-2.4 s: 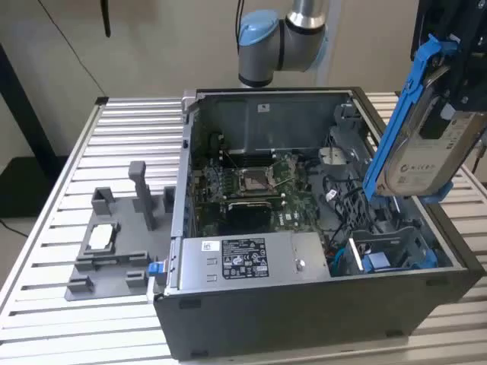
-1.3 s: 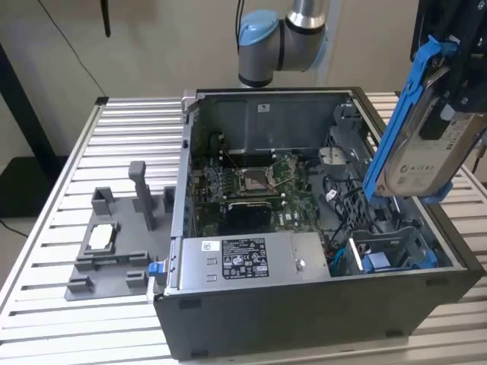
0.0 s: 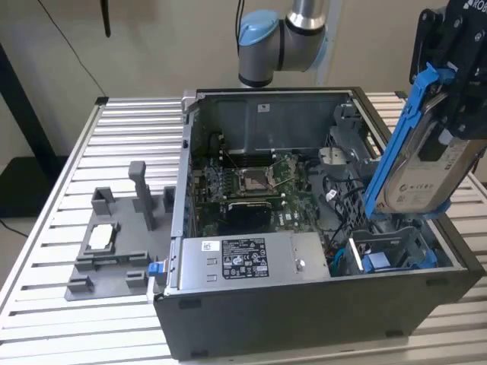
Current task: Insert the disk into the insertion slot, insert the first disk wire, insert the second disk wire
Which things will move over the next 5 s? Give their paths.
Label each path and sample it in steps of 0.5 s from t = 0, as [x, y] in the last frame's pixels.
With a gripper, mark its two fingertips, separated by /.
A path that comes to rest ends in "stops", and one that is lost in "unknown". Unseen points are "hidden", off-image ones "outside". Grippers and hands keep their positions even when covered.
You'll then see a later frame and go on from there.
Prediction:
hard disk in blue caddy: [430, 153] [428, 163] [426, 170] [423, 178] [420, 185] [417, 190] [415, 196] [413, 200] [411, 203] [409, 208] [407, 214]
gripper: [415, 129]/[425, 145] [413, 139]/[423, 154] [412, 144]/[422, 159] [408, 150]/[417, 165] [405, 156]/[413, 171] [402, 159]/[410, 175] [401, 165]/[409, 180] [399, 168]/[406, 183] [397, 169]/[404, 184] [395, 173]/[402, 188] [392, 178]/[399, 192]

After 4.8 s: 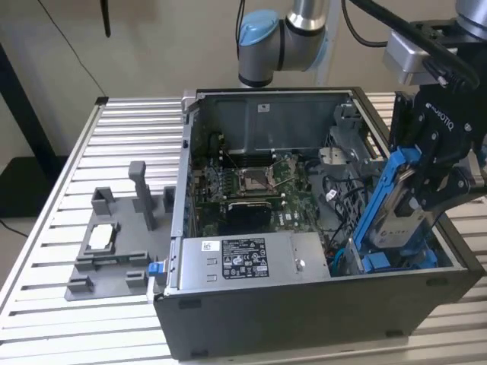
hard disk in blue caddy: [407, 212] [406, 216] [397, 236] [387, 257] [383, 265] stops
gripper: [394, 176]/[400, 191] [391, 181]/[397, 195] [389, 182]/[396, 198] [392, 170]/[404, 194] [400, 166]/[412, 190] [412, 164]/[425, 188] [415, 160]/[428, 184] [410, 158]/[423, 180] [411, 160]/[422, 177] [415, 165]/[419, 171] [415, 167]/[419, 172]

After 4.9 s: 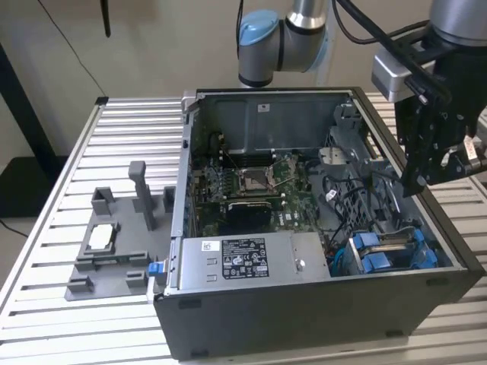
black disk wire: [376, 186] [374, 188] [373, 190] [374, 191] [374, 193] [375, 194] [375, 195] [377, 196] [377, 197] stops
gripper: [415, 166]/[418, 172] [410, 168]/[414, 174] [409, 171]/[412, 176] [407, 175]/[411, 181] [406, 179]/[409, 185] [407, 183]/[410, 188] [405, 186]/[408, 191] [406, 191]/[409, 197] [405, 195]/[408, 201] [404, 198]/[407, 204] [405, 200]/[408, 206]

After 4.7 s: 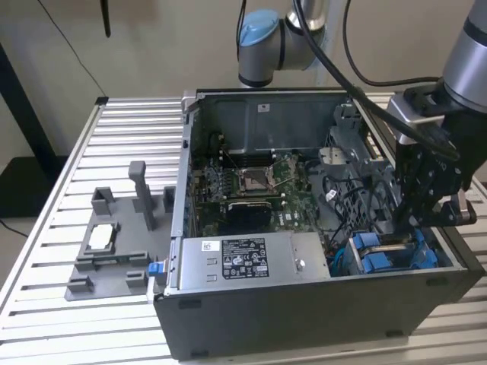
gripper: [405, 199]/[407, 205] [406, 200]/[409, 206] [406, 201]/[409, 206] [406, 202]/[408, 207] [406, 203]/[409, 208] [404, 205]/[407, 210] [406, 203]/[408, 208] [412, 190]/[417, 200] [417, 181]/[423, 192] [418, 175]/[424, 186] [412, 170]/[418, 180]

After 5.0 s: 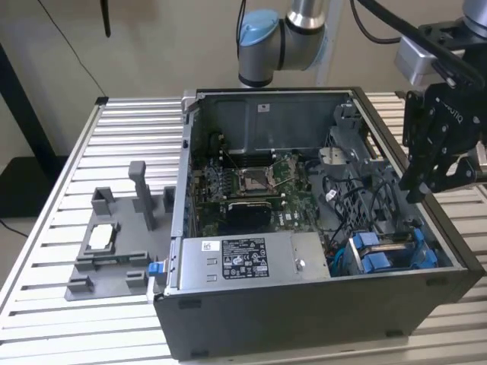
gripper: [412, 170]/[418, 180] [406, 164]/[411, 174] [398, 155]/[403, 165] [386, 152]/[391, 162] [373, 152]/[377, 162] [370, 153]/[374, 162] [366, 155]/[370, 165] [359, 154]/[363, 163] stops

